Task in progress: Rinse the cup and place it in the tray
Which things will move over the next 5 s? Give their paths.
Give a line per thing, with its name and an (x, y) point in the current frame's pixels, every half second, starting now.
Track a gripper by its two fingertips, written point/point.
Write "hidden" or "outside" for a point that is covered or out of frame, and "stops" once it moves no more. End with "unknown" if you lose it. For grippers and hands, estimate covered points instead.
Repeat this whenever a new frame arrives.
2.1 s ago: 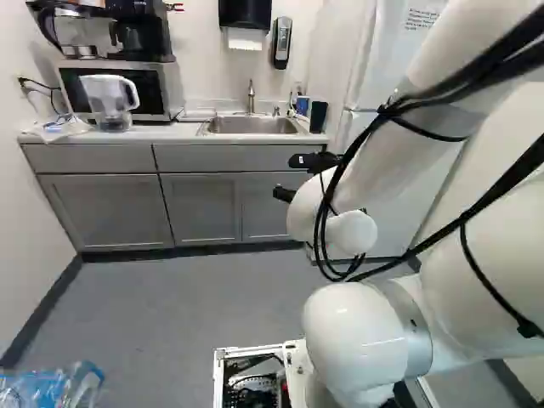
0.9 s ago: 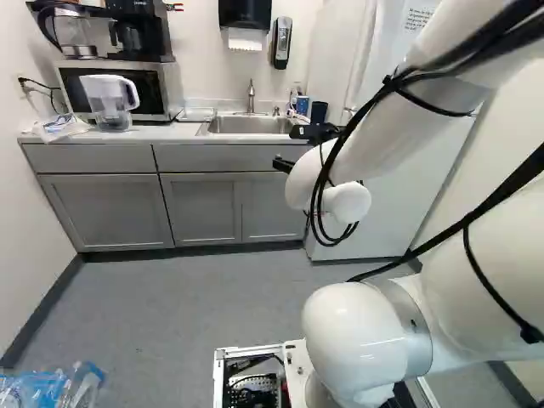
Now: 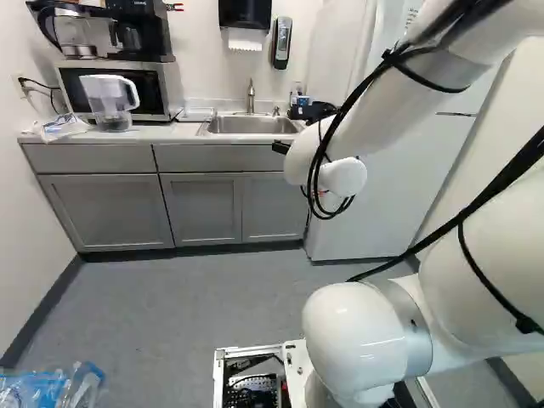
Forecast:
robot gripper: (273, 145)/(314, 146) (273, 135)/(314, 136) (273, 127)/(314, 127) (273, 118)/(314, 119) (273, 109)/(314, 110) (273, 103)/(314, 103) (273, 97)/(314, 98) (273, 91)/(314, 92) (273, 86)/(314, 87) (273, 80)/(314, 81) (273, 78)/(314, 79)

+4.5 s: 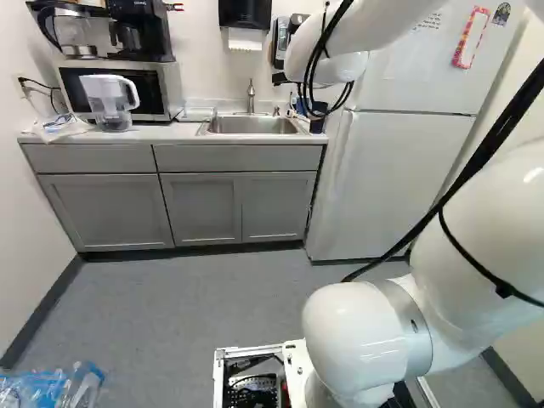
dark blue cup: (318, 117) (320, 118) (322, 120) (325, 121) (329, 123) (333, 125) (334, 128) (331, 130) (333, 132) (341, 136) (347, 138)
metal faucet handle: (251, 86) (252, 86) (252, 86) (253, 87) (251, 87) (249, 87) (244, 88) (233, 88) stops

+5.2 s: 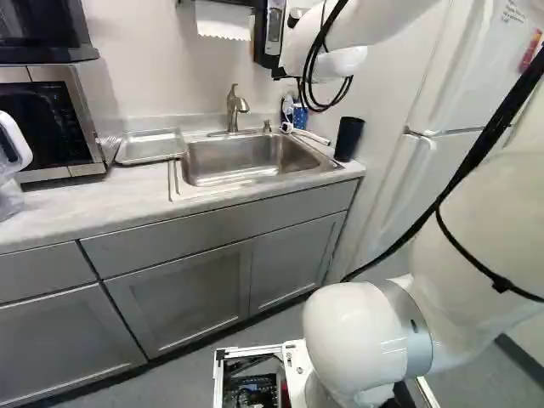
robot gripper: (272, 75)/(314, 76) (271, 74)/(312, 75) (261, 73)/(302, 73) (248, 72)/(288, 72) (240, 76)/(277, 76) (232, 81)/(268, 81) (231, 82)/(267, 82) (232, 84)/(266, 84) (233, 85)/(266, 85) (231, 84)/(264, 84) (230, 83)/(262, 83)

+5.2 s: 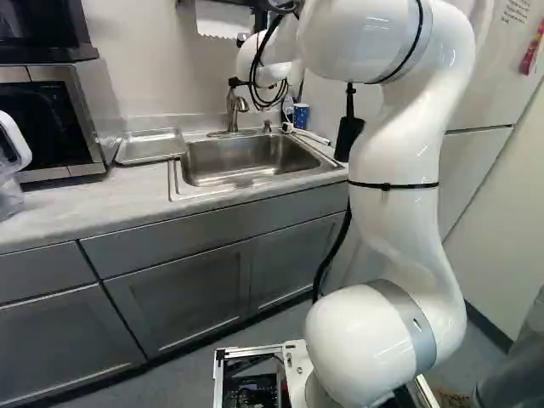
robot gripper: (230, 82)/(262, 82) (230, 78)/(262, 78) (230, 77)/(262, 77) (229, 77)/(263, 77) (228, 80)/(264, 80) (226, 89)/(264, 88) (233, 104)/(275, 101) (243, 111)/(286, 109) (250, 111)/(293, 109) (257, 110)/(299, 109) (261, 111)/(302, 111)

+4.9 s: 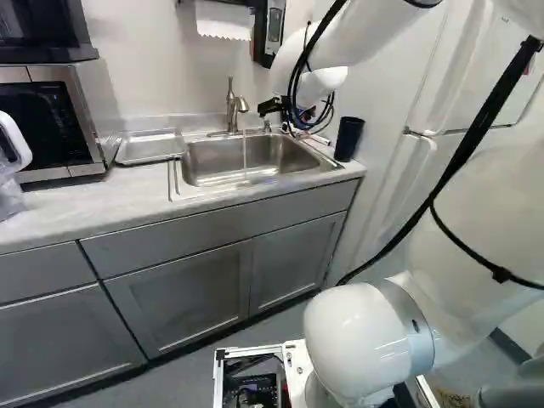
robot gripper: (260, 110)/(301, 110) (267, 114)/(309, 115) (283, 112)/(321, 120) (293, 113)/(330, 126) (302, 114)/(339, 131) (311, 116)/(347, 136) (313, 116)/(348, 136) (317, 117)/(348, 138) (322, 119)/(348, 140) (327, 120)/(349, 142) (332, 121)/(350, 145)

